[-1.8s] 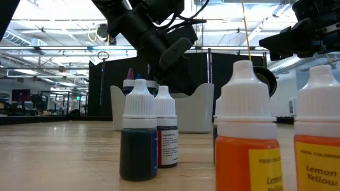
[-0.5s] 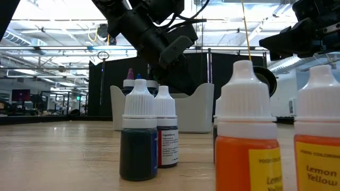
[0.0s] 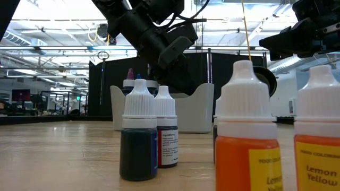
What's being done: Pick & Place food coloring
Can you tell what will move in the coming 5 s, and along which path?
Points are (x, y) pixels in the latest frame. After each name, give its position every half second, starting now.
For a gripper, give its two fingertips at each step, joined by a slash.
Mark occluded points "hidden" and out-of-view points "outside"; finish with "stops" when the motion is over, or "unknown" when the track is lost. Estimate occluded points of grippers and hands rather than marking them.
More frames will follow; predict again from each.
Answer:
small dark bottle with white label: hidden hidden hidden hidden hidden hidden hidden hidden hidden (199, 60) (198, 83)
robot's left gripper: (198, 94)/(200, 94) (204, 81)/(207, 80) outside outside (90, 137)/outside (11, 144)/outside (1, 7)/outside outside (175, 5)/outside (214, 53)/(214, 51) (203, 92)/(204, 92)

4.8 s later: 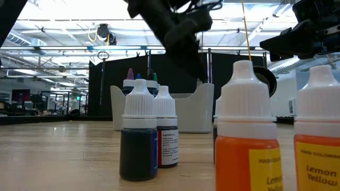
small dark bottle with white label: (200, 82) (195, 84) (189, 86) (184, 88) hidden hidden hidden hidden hidden hidden hidden
robot's left gripper: (207, 79)/(207, 79) (203, 94)/(204, 94) (199, 79)/(200, 80) (188, 90)/(190, 91) (191, 101)/(192, 103) (191, 102)/(193, 104) (192, 103)/(193, 105) (192, 103)/(194, 105) (182, 19)/(183, 13) outside (109, 23)/(109, 23)
robot's right gripper: (261, 44)/(261, 44) (261, 43)/(261, 43) (260, 43)/(260, 43) (260, 40)/(260, 40) (260, 40)/(260, 40) (260, 40)/(260, 40) (260, 40)/(260, 40) (260, 40)/(260, 40) (260, 41)/(260, 41) (260, 38)/(260, 38) (259, 34)/(259, 34)

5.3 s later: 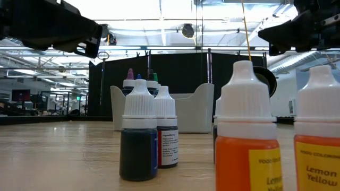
red-label food coloring bottle: (164, 128) (164, 128) (164, 128) (164, 128) (164, 128) (164, 128) (181, 128) (191, 130) (200, 131) stops
robot's left gripper: (94, 25)/(93, 25) (109, 27)/(108, 27) (125, 6)/outside (115, 60)/(88, 13) (150, 96)/(136, 64) (141, 118)/(130, 98) (154, 135)/(143, 122) (156, 138)/(145, 129) (156, 134)/(144, 131) (161, 125)/(152, 120) (155, 125)/(150, 124)

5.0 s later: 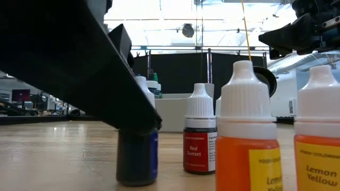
blue-label food coloring bottle: (138, 133) (125, 34) (140, 4) (182, 49) (189, 79) (188, 92) hidden hidden hidden hidden hidden
robot's left gripper: (155, 125)/(150, 124) (133, 9)/(127, 0) outside (195, 44)/(197, 41) (194, 90)/(196, 90) (191, 102)/(194, 102) (192, 99)/(195, 100) (192, 99)/(195, 100) (191, 99)/(196, 100) (194, 61)/(199, 59) outside

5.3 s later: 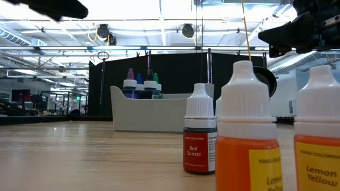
robot's left gripper: (87, 12)/(86, 11) (86, 13)/(86, 13) (79, 42)/(79, 42) (73, 37)/(73, 37) (75, 43)/(75, 43) (81, 38)/(79, 38) (81, 33)/(80, 33) (81, 28)/(80, 27) (81, 26)/(80, 26) (81, 28)/(80, 27) (81, 30)/(80, 29)
robot's right gripper: (259, 34)/(259, 34) (259, 36)/(259, 36) (260, 37)/(260, 37) (259, 37)/(259, 37) (260, 36)/(260, 36) (260, 39)/(260, 39) (245, 6)/(245, 6) (229, 11)/(218, 18) (248, 45)/(210, 58) (218, 36)/(185, 51) (257, 81)/(210, 87)

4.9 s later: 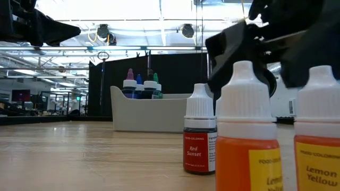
purple-label food coloring bottle: (225, 129) (225, 129) (225, 129) (219, 111) (209, 82) (199, 52) (216, 48) (184, 46) (178, 75) (169, 96) (169, 100)
robot's right gripper: (263, 73)/(212, 82) (233, 89)/(204, 92) (232, 98)/(201, 101) (228, 105)/(203, 107) (215, 101)/(209, 102) (201, 44)/(197, 46) (219, 37)/(216, 39) (180, 24)/(180, 26) (176, 66)/(177, 67) (167, 89)/(168, 90) (168, 94)/(169, 95)

